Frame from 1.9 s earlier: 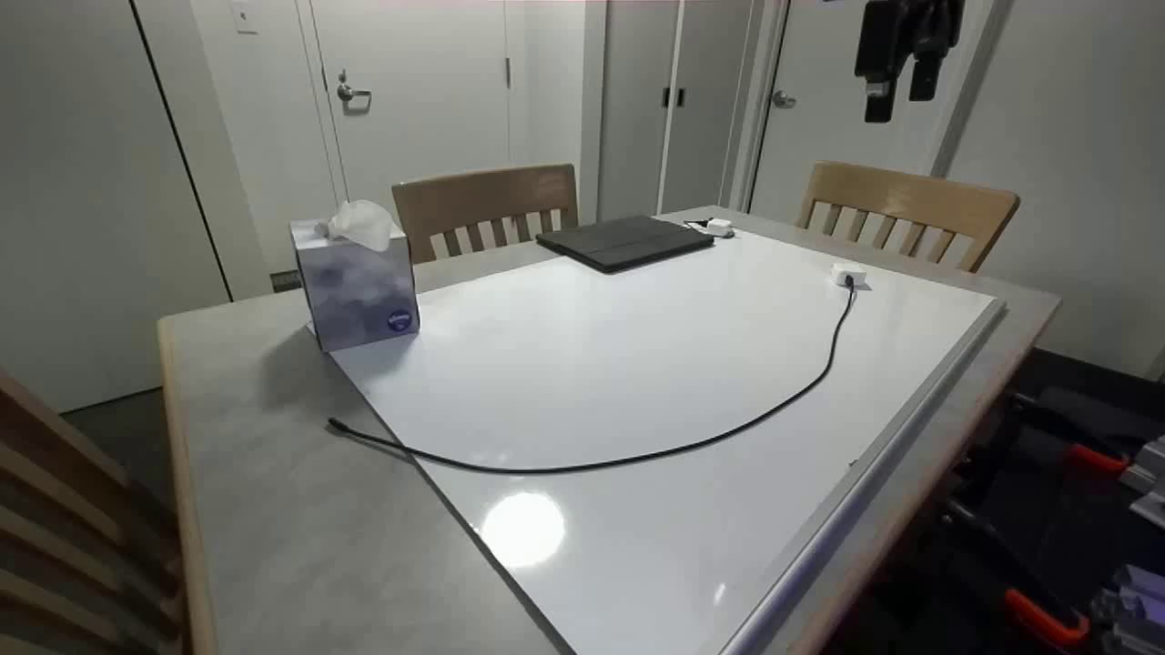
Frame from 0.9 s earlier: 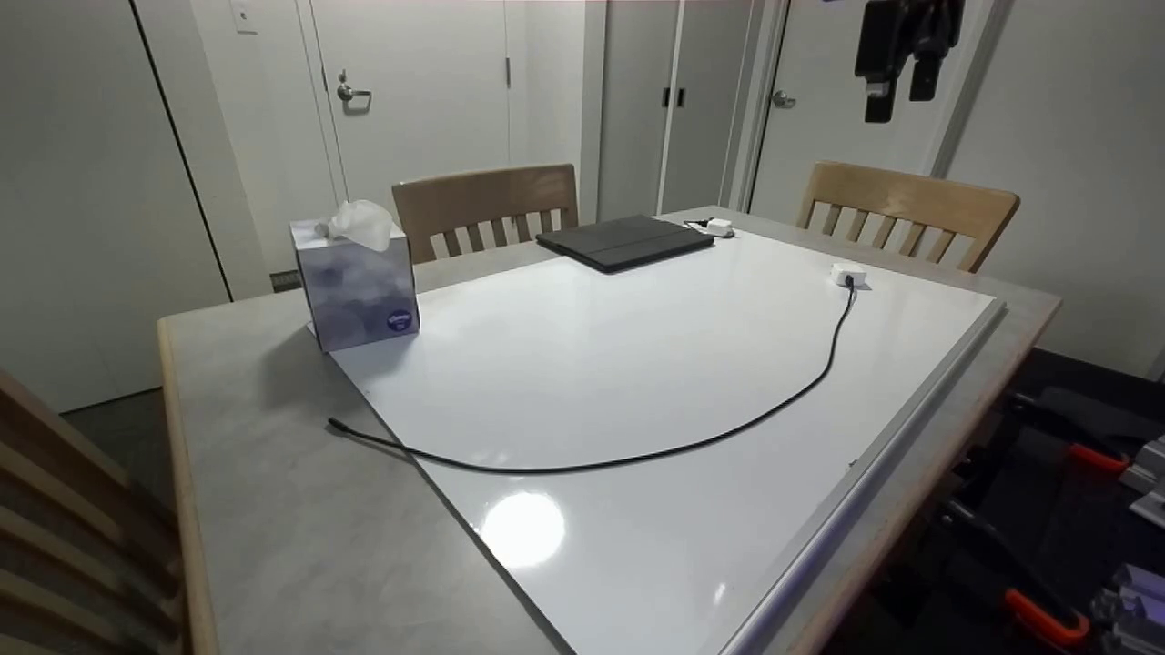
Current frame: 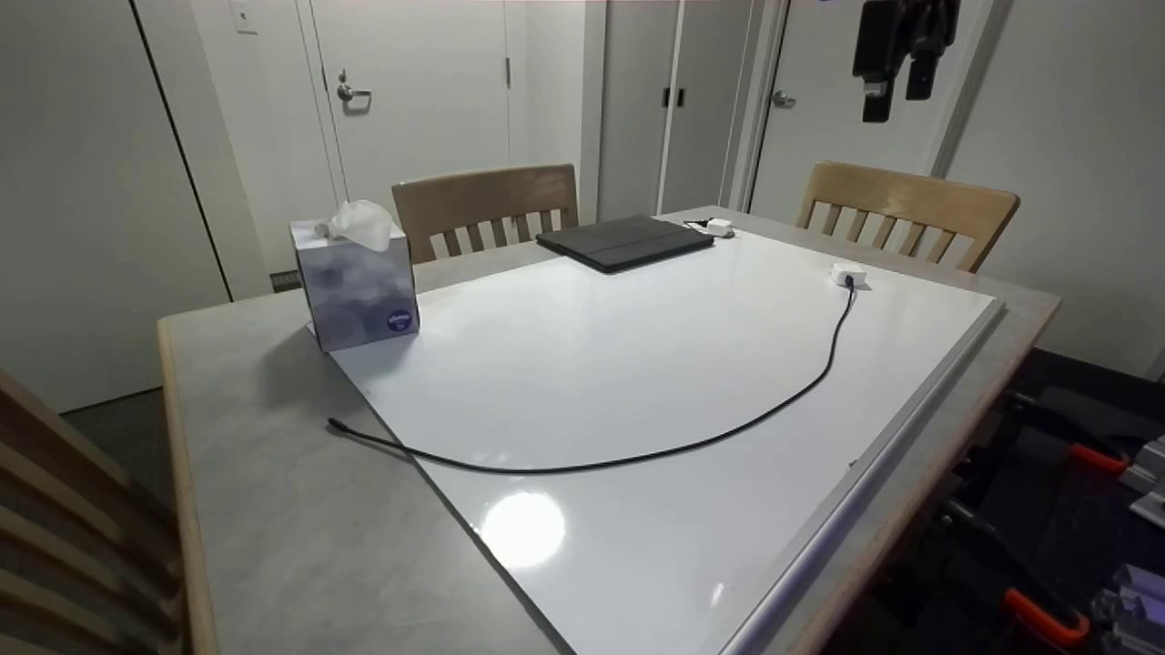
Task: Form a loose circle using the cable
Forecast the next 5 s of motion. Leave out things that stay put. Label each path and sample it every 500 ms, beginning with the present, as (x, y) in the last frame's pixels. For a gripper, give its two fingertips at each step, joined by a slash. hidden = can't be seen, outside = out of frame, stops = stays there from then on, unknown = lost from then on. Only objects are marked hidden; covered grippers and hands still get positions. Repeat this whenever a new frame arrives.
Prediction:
gripper: (912, 97)/(876, 118) (865, 104)/(836, 132) (871, 102)/(828, 128) (901, 103)/(835, 119) (935, 125)/(864, 137) (935, 121)/(865, 136) (930, 138)/(861, 154) (924, 160)/(857, 175) (939, 164)/(871, 173) (940, 165)/(872, 175) (931, 185)/(871, 187)

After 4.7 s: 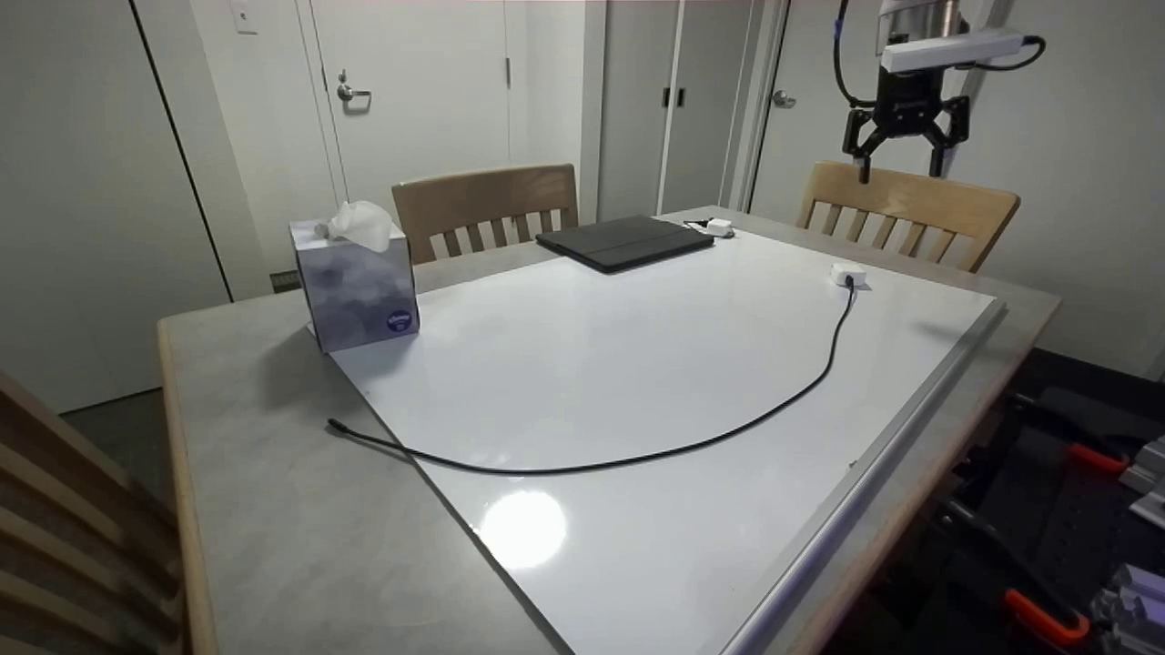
gripper: (932, 175)/(868, 182) (940, 190)/(885, 189) (920, 211)/(874, 212) (909, 214)/(864, 215) (866, 216)/(822, 214) (872, 231)/(828, 230) (882, 251)/(838, 250) (886, 257)/(841, 256) (885, 261)/(841, 260) (883, 276)/(839, 275) (870, 284)/(838, 283)

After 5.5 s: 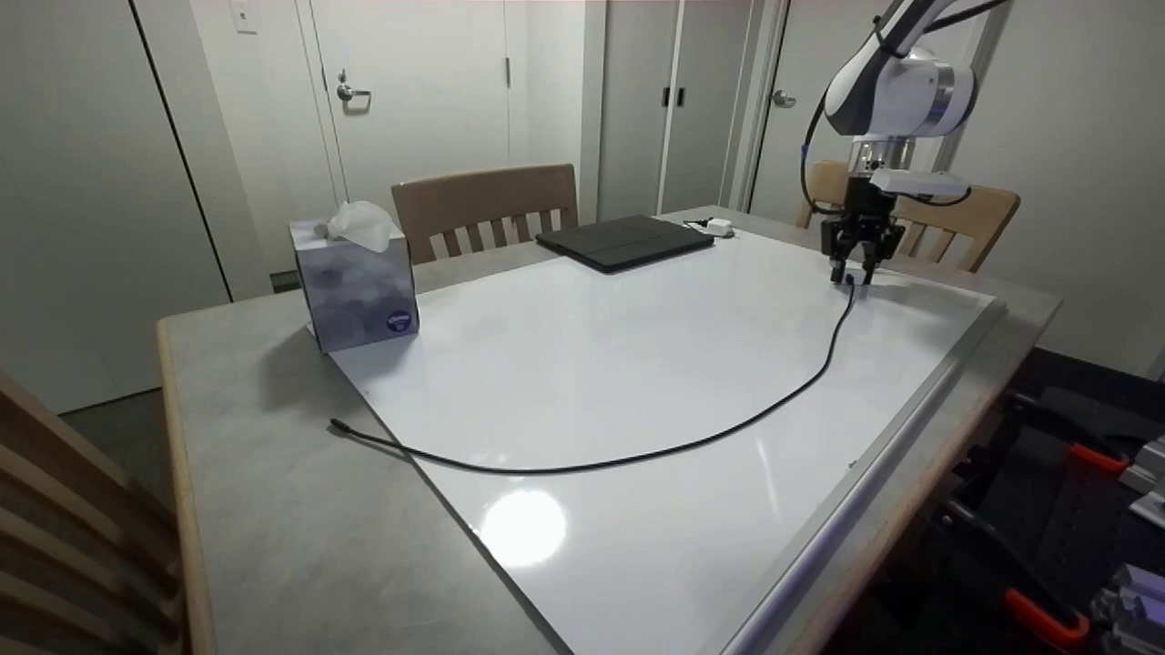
black cable: (630, 457) (634, 459) (638, 462) (646, 465) (650, 466) stops
white power adapter: (850, 275) (845, 276) (840, 278) (820, 281) (803, 282) (774, 283) (755, 285) (722, 290) (697, 294) (680, 302) (663, 312)
gripper: (865, 283)/(840, 283) (852, 284)/(831, 287) (851, 283)/(831, 287) (830, 280)/(819, 291) (822, 279)/(813, 292) (773, 280)/(774, 293) (766, 280)/(770, 293) (718, 286)/(732, 300) (685, 295)/(707, 305) (681, 296)/(704, 306) (655, 307)/(686, 313)

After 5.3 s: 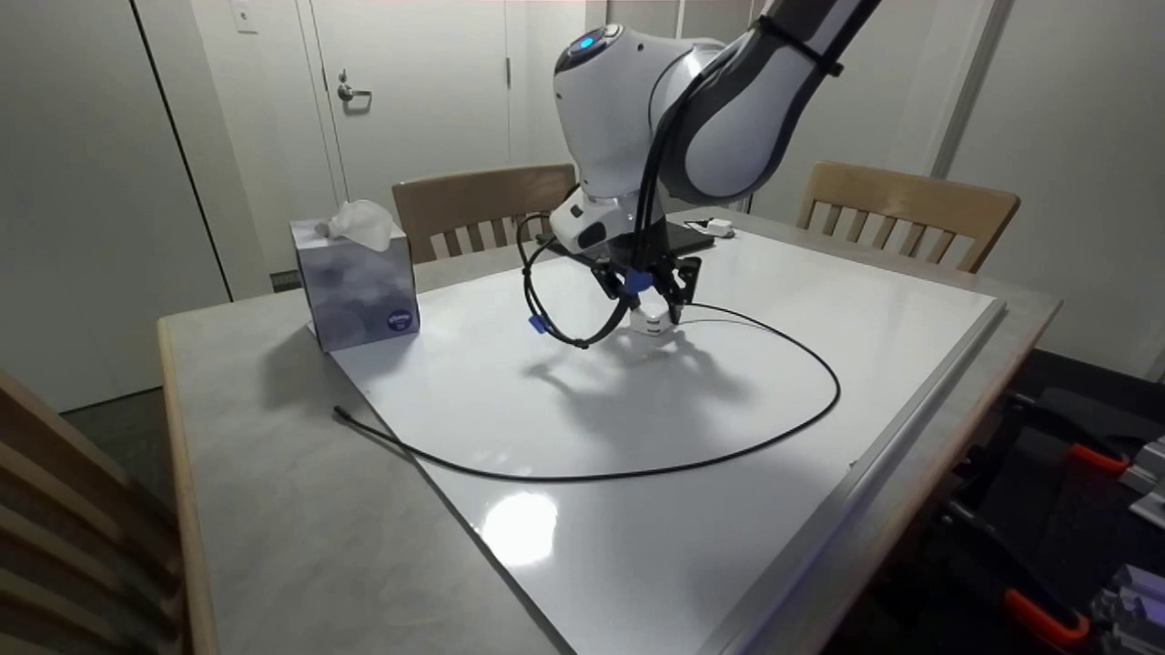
white power adapter: (652, 318) (648, 325) (629, 335) (626, 337) (619, 344) stops
gripper: (637, 318)/(671, 320) (632, 323)/(668, 324) (607, 339)/(645, 334) (602, 341)/(640, 330) (575, 353)/(638, 340) (569, 329)/(640, 329) (561, 336)/(635, 336) (537, 360)/(614, 360) (532, 361)/(608, 370) (486, 355)/(553, 388) (482, 355)/(549, 389)

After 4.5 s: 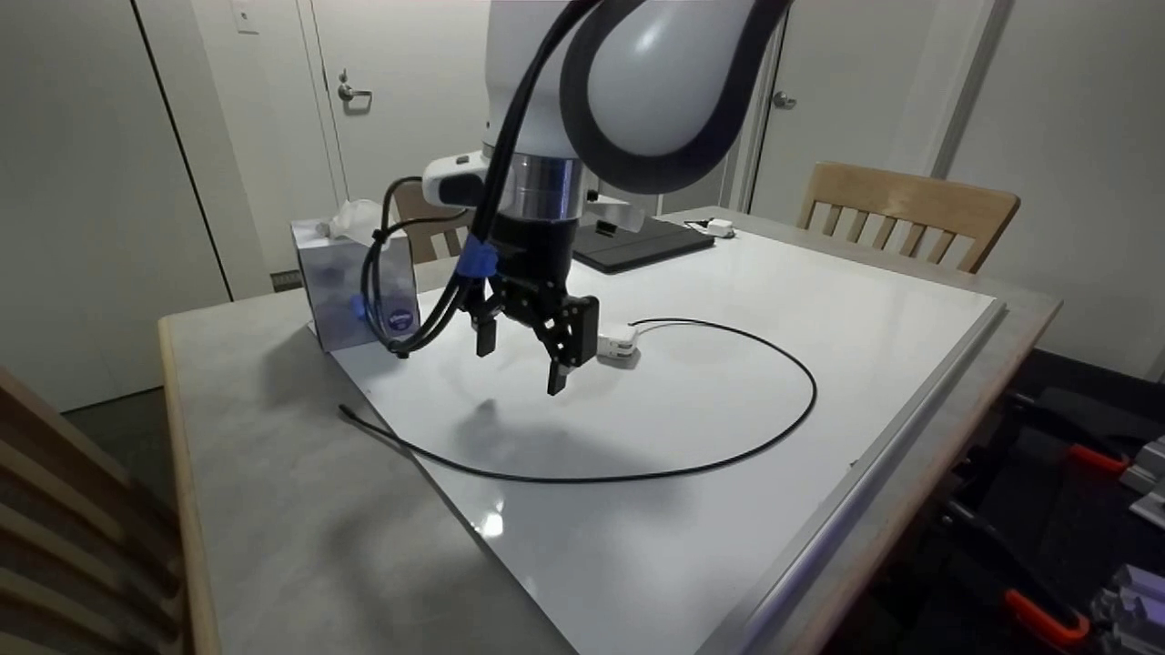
gripper: (485, 355)/(552, 388) (480, 354)/(546, 389) (411, 339)/(453, 391) (408, 337)/(441, 392) (414, 311)/(406, 370) (393, 323)/(377, 384) (397, 338)/(365, 401) (374, 373)/(331, 437) (353, 385)/(303, 447) (348, 386)/(296, 448) (348, 388)/(278, 441)

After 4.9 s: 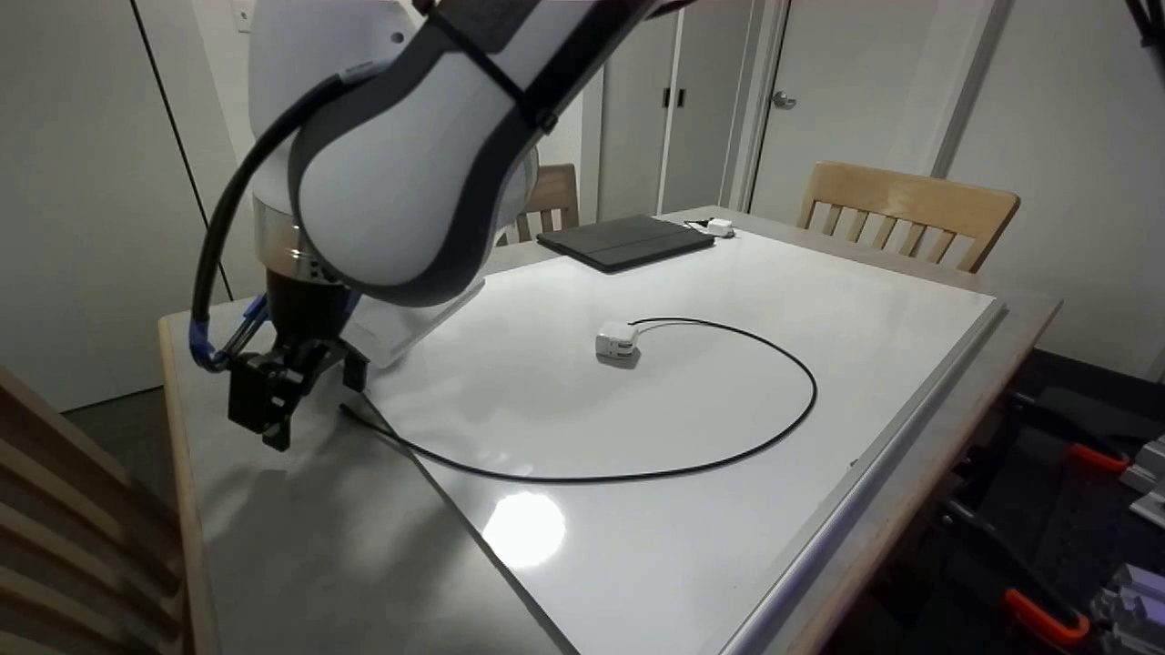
gripper: (347, 389)/(279, 444) (358, 390)/(282, 437) (354, 408)/(274, 455) (348, 410)/(279, 448) (325, 423)/(299, 436) (313, 432)/(307, 435) (324, 417)/(318, 420) (339, 391)/(333, 394) (359, 387)/(354, 390) (366, 354)/(361, 356) (378, 335)/(373, 337)

